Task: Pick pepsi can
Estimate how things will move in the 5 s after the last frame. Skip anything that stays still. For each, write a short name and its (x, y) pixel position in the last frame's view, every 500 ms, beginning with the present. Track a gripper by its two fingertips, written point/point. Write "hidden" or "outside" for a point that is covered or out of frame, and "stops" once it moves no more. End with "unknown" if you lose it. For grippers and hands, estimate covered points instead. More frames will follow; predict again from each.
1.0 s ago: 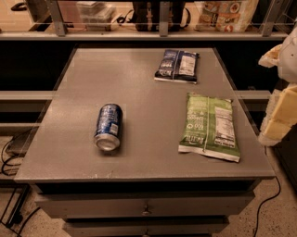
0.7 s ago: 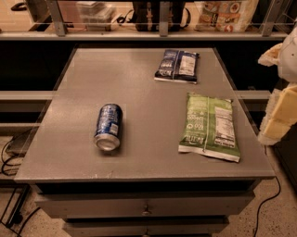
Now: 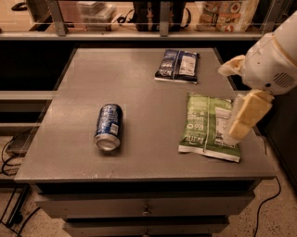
blue Pepsi can: (109, 127) (109, 127) (109, 127) (109, 127) (109, 127) (109, 127) (109, 127) (109, 127) (107, 127) (113, 113) (118, 99)
robot gripper with yellow fingers: (229, 140)/(220, 71) (187, 137)/(186, 69) (167, 133)/(170, 63) (156, 132)/(160, 63) (135, 135)/(139, 69) (124, 140)/(128, 81) (115, 145)/(120, 90) (107, 149)/(114, 98) (100, 149)/(108, 105) (106, 134)/(113, 90) (113, 119)/(118, 75)

